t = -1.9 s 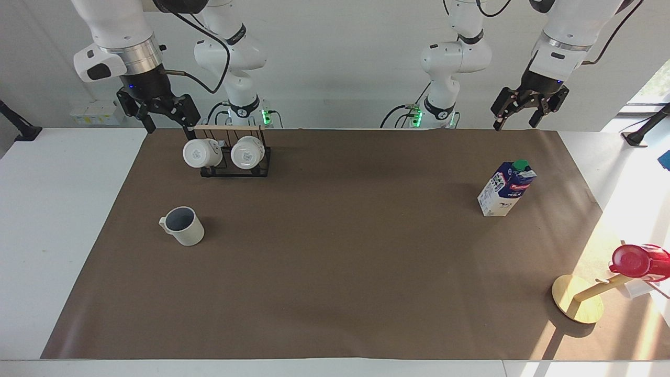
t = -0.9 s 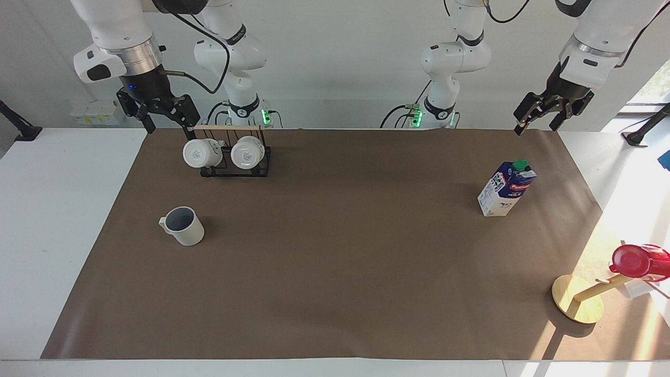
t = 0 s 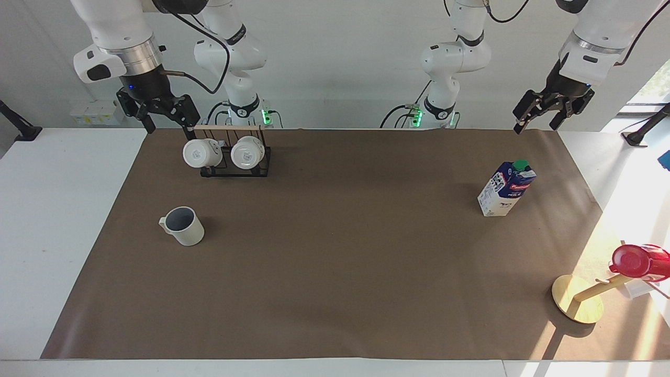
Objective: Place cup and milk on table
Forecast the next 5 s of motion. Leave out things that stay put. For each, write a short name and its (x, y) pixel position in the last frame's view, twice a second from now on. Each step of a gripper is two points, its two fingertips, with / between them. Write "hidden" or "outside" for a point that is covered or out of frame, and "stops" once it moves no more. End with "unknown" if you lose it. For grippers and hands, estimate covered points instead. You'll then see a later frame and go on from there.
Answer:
robot's right gripper: (153, 131)/(190, 137) (153, 131)/(189, 137) (150, 131)/(187, 137) (148, 136)/(184, 142) (148, 147)/(183, 154) (162, 177)/(195, 182) (171, 202)/(201, 207) (173, 216)/(202, 221) (180, 219)/(207, 223) (192, 223)/(198, 223) (198, 222)/(199, 222)

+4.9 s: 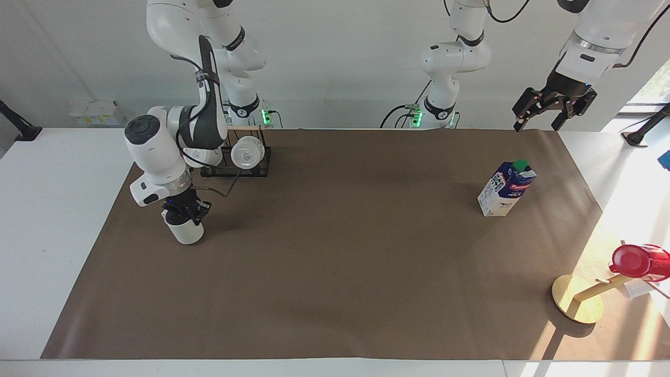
white mug with dark interior: (184, 224) (238, 216) (307, 207) (342, 203) (349, 204) stops
blue and white milk carton: (506, 188) (506, 188) (506, 188) (506, 188) (506, 188) (506, 188) (506, 188) (505, 188) (506, 188) (473, 186) (425, 187)
robot's left gripper: (520, 129)/(555, 127) (520, 129)/(555, 127) (520, 129)/(554, 127) (514, 129)/(548, 127) (516, 141)/(549, 142) (510, 156)/(543, 158) (503, 165)/(535, 168) (505, 168)/(529, 170) (512, 170)/(527, 171) (475, 165)/(489, 165) (422, 165)/(436, 166)
robot's right gripper: (195, 223)/(197, 223) (253, 211)/(255, 211) (328, 202)/(329, 202) (361, 202)/(362, 202) (358, 202)/(367, 203) (349, 199)/(376, 204) (325, 195)/(356, 202) (270, 191)/(301, 200) (195, 165)/(228, 175) (162, 147)/(196, 155) (162, 140)/(197, 148)

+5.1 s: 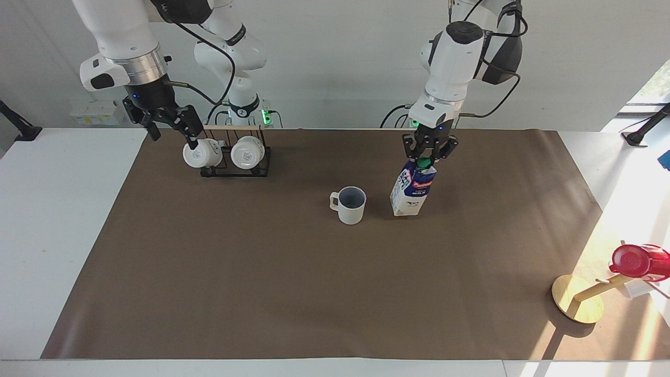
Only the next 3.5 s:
blue and white milk carton: (412, 187) (400, 192) stops
robot's left gripper: (414, 168)/(428, 168) (400, 172)/(414, 171) (394, 177)/(407, 177) (392, 173)/(418, 171) (428, 156)/(462, 153) (483, 140)/(518, 138) (506, 129)/(542, 126) (511, 123)/(547, 121)

